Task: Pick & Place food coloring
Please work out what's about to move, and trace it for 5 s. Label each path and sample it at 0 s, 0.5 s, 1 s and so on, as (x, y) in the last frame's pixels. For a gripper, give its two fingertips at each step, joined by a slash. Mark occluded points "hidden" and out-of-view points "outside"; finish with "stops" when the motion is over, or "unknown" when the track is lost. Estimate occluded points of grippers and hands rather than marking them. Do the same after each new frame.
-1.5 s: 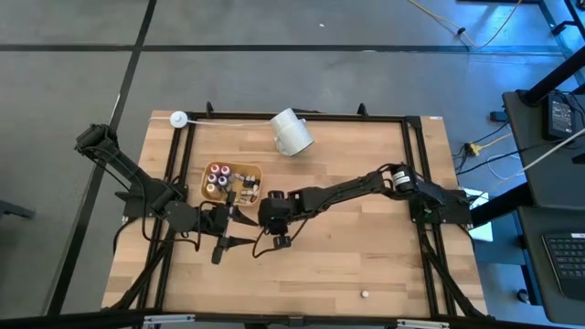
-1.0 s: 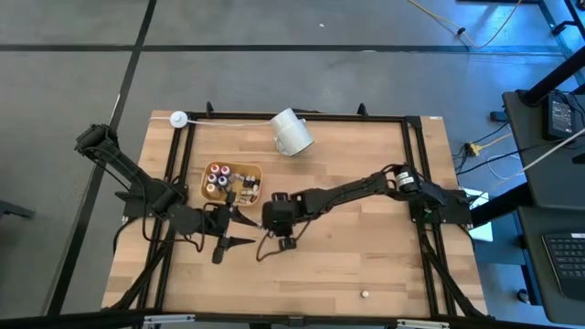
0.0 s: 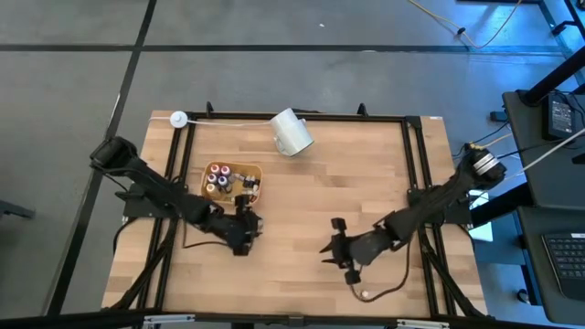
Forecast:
small food coloring bottle: (261, 226) hidden hidden hidden hidden hidden hidden hidden hidden hidden (241, 190)
robot's left gripper: (262, 222)/(262, 234) (257, 219)/(257, 230) (258, 225)/(257, 228) (253, 205)/(253, 209) (246, 184)/(248, 186) (246, 187)/(248, 190) (246, 186)/(250, 190) (247, 186)/(250, 190) (250, 186)/(253, 191) (277, 231)/(276, 238) (277, 242)/(275, 249)
robot's right gripper: (322, 261)/(320, 253) (326, 258)/(325, 250) (327, 260)/(326, 253) (327, 260)/(326, 253) (327, 260)/(326, 253) (327, 260)/(326, 253) (327, 260)/(326, 253) (327, 260)/(326, 253) (327, 260)/(326, 253) (326, 266)/(323, 255) (345, 314)/(328, 291)

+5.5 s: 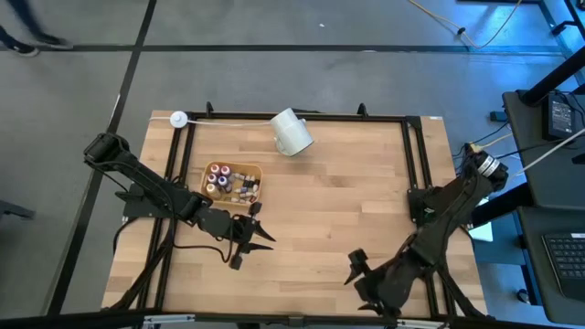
robot's left gripper: (275, 243)/(273, 249) (274, 242)/(272, 249) (276, 240)/(274, 246) (276, 240)/(274, 246) (276, 240)/(274, 246) (276, 240)/(274, 246) (276, 240)/(274, 246) (276, 240)/(274, 246) (273, 247)/(270, 253) (248, 281)/(244, 286) (249, 279)/(245, 285)
robot's right gripper: (358, 307)/(345, 284) (364, 305)/(358, 282) (370, 304)/(365, 281) (365, 312)/(360, 289) (366, 311)/(361, 288) (364, 306)/(360, 285) (367, 303)/(364, 292) (364, 298)/(363, 293) (338, 260)/(338, 256) (288, 233)/(287, 229) (279, 230)/(278, 226)

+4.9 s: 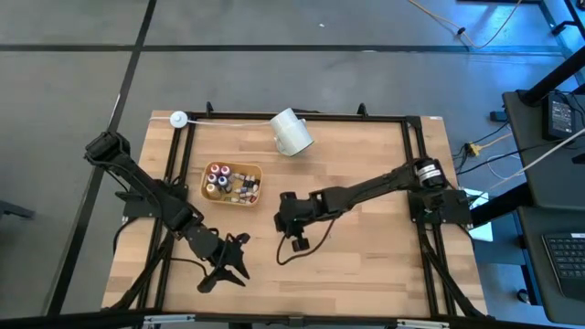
robot's left gripper: (249, 280)/(245, 286) (253, 275)/(249, 281) (254, 273)/(250, 279) (255, 272)/(251, 278) (269, 248)/(267, 254) (281, 218)/(280, 224) (289, 215)/(288, 223) (287, 213)/(285, 228) (289, 222)/(287, 234) (285, 225)/(283, 235) (284, 227)/(283, 234)
robot's right gripper: (280, 229)/(279, 225) (283, 232)/(282, 229) (284, 235)/(282, 226) (304, 233)/(302, 224) (327, 239)/(327, 230) (327, 231)/(327, 221) stops

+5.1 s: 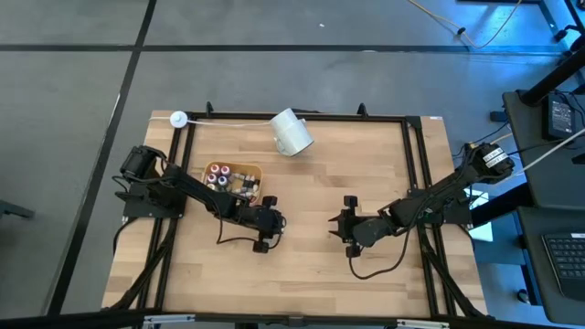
robot's left gripper: (283, 228)/(282, 233) (284, 219)/(284, 222) (250, 185)/(251, 187) (243, 189)/(246, 192) (244, 190)/(247, 194) (253, 199)/(255, 203) (255, 206)/(254, 211) (233, 199)/(232, 203) (224, 198)/(222, 203) stops
robot's right gripper: (329, 231)/(329, 221) (329, 231)/(329, 221) (329, 231)/(329, 221) (329, 231)/(329, 221) (329, 231)/(329, 221) (329, 232)/(329, 222) (335, 234)/(334, 224) (348, 225)/(347, 215) (353, 221)/(352, 212) (353, 221)/(352, 212) (359, 218)/(358, 208)

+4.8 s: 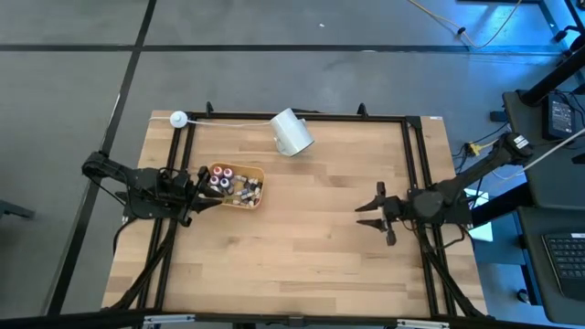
robot's right gripper: (356, 221)/(354, 211) (362, 220)/(360, 210) (369, 216)/(366, 206) (374, 212)/(372, 202) stops

